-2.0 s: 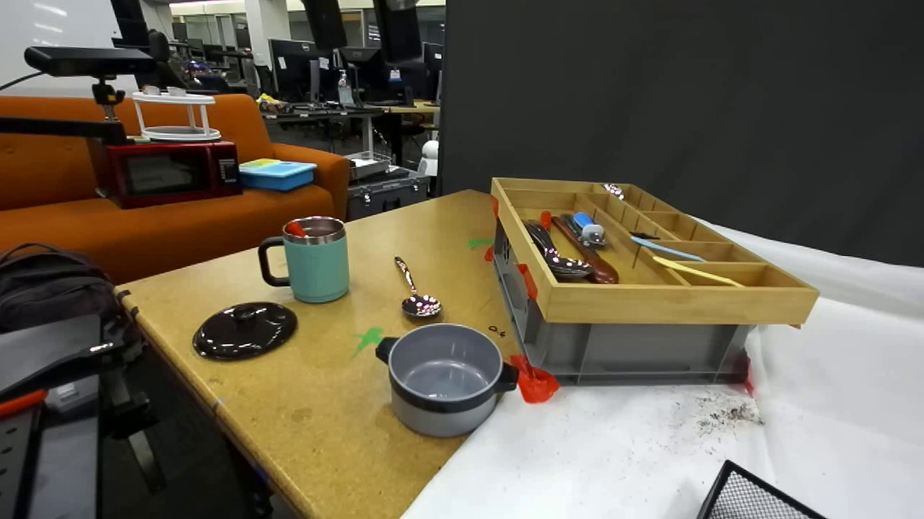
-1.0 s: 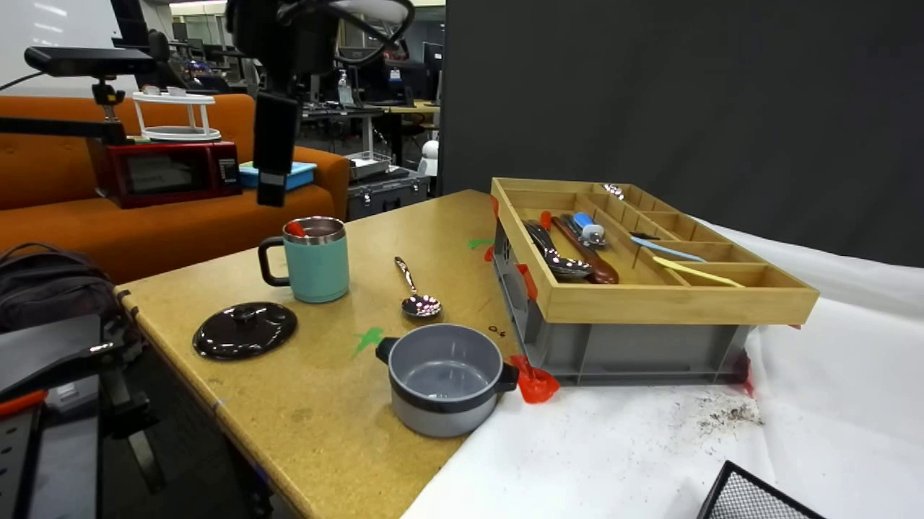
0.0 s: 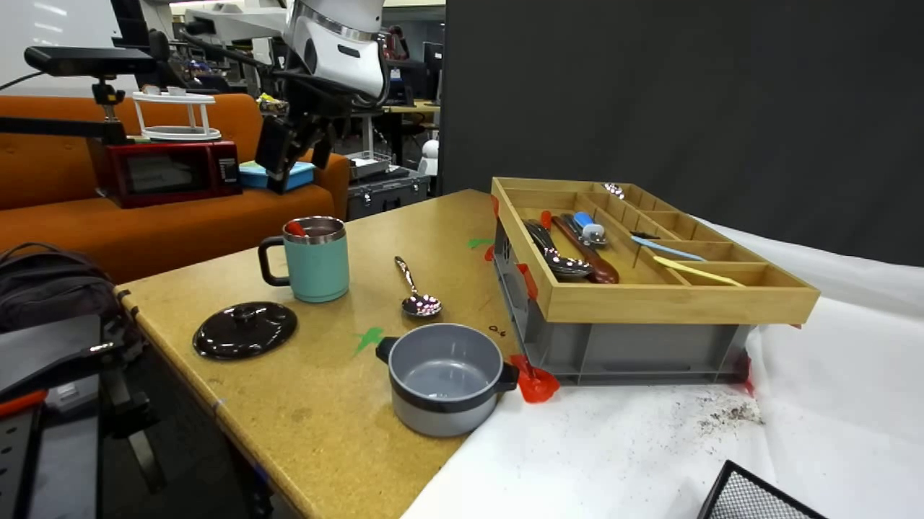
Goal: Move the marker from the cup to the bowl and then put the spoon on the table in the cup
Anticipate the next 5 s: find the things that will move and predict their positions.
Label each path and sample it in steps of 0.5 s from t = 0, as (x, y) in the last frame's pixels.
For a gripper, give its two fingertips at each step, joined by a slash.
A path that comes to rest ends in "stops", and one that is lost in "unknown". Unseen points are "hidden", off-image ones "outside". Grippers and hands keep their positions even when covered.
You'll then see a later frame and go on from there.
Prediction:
black two-finger gripper: (274, 192)/(318, 169) (275, 196)/(319, 172) (280, 207)/(323, 183) (288, 222)/(322, 203) (291, 229)/(312, 215) (290, 228)/(312, 216) (289, 226)/(312, 218) (283, 223)/(302, 215) (276, 221)/(305, 213) (279, 222)/(309, 215) (286, 223)/(313, 218)

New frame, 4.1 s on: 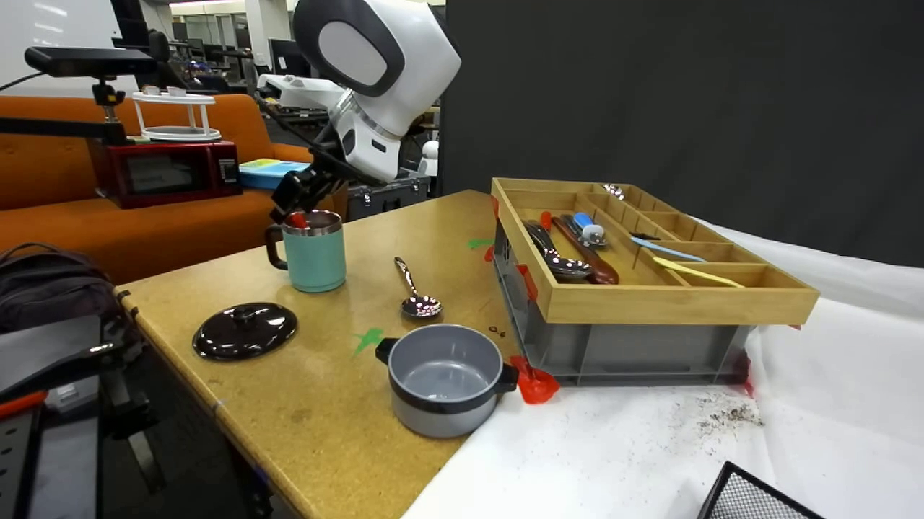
red and white marker: (315, 249) (315, 248) (315, 247) (314, 245) (310, 242) (310, 234) (313, 213) (320, 157) (358, 134) (410, 208) (440, 273)
black two-finger gripper: (274, 221)/(306, 212) (281, 222)/(310, 216) (288, 224)/(314, 219) (294, 222)/(315, 219) (292, 219)/(303, 216) (292, 213)/(304, 209) (297, 194)/(308, 190) (298, 139)/(309, 133) (331, 116)/(344, 109) (388, 187)/(405, 182) (420, 250)/(440, 246)

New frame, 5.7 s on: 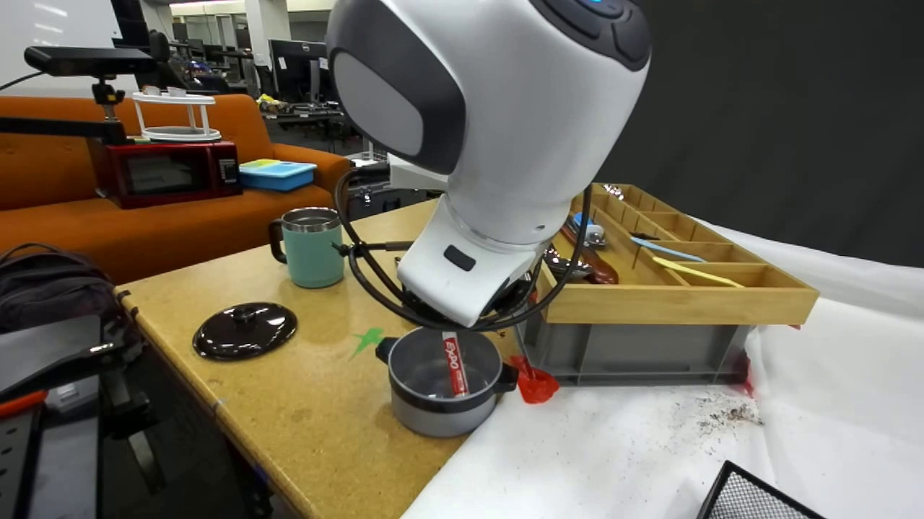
black two-finger gripper: (436, 332)/(459, 329) (387, 296)/(438, 290) (344, 263)/(419, 254) (338, 244)/(412, 234) (340, 227)/(408, 218) (363, 246)/(423, 233) (385, 264)/(437, 248) (390, 268)/(441, 251) (392, 278)/(444, 263) (396, 286)/(438, 275) (402, 291)/(429, 286)

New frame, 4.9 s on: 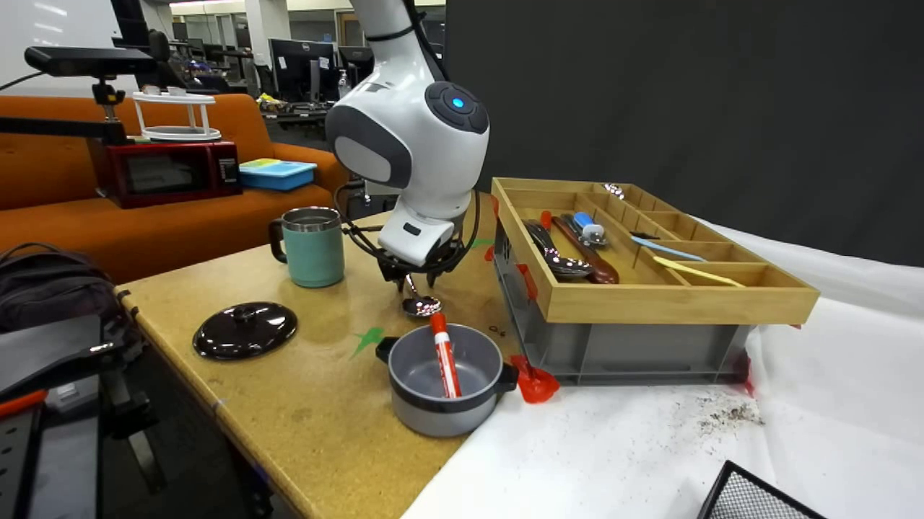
shiny metal spoon: (416, 290) (423, 288) (409, 275) (413, 245) (414, 205) (408, 187) (402, 183) (385, 169) (344, 148) (318, 154) (316, 174)
black two-finger gripper: (400, 291)/(430, 285) (413, 289)/(423, 287) (400, 272)/(409, 271) (405, 239)/(414, 238) (407, 199)/(416, 197) (401, 181)/(409, 179) (394, 177)/(403, 175) (379, 161)/(388, 160) (341, 140)/(350, 141) (315, 144)/(324, 146) (311, 163)/(320, 164)

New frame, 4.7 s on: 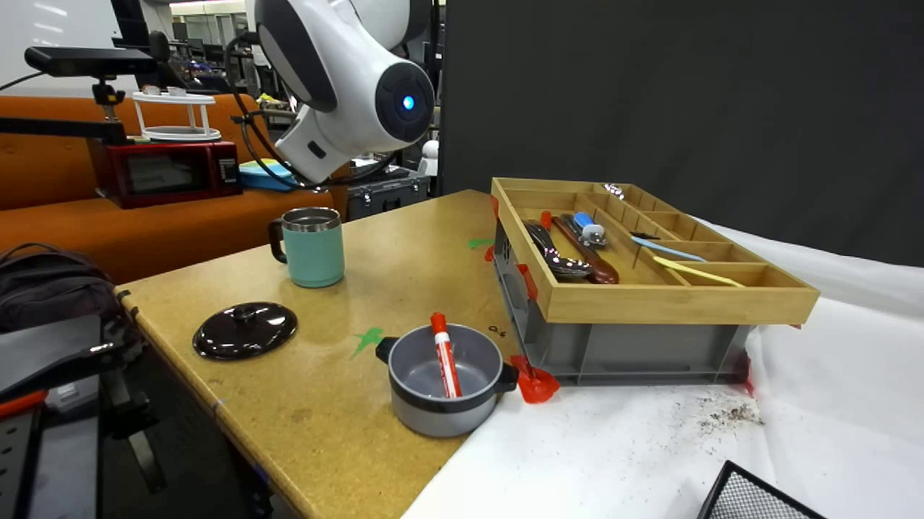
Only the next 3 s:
shiny metal spoon: (316, 161) (316, 184) hidden hidden (318, 213) stops
black two-finger gripper: (312, 151)/(321, 153) (311, 173)/(319, 174) (312, 192)/(322, 193) (299, 195)/(335, 203) (307, 165)/(358, 176) (319, 112)/(377, 117) (319, 118)/(384, 119)

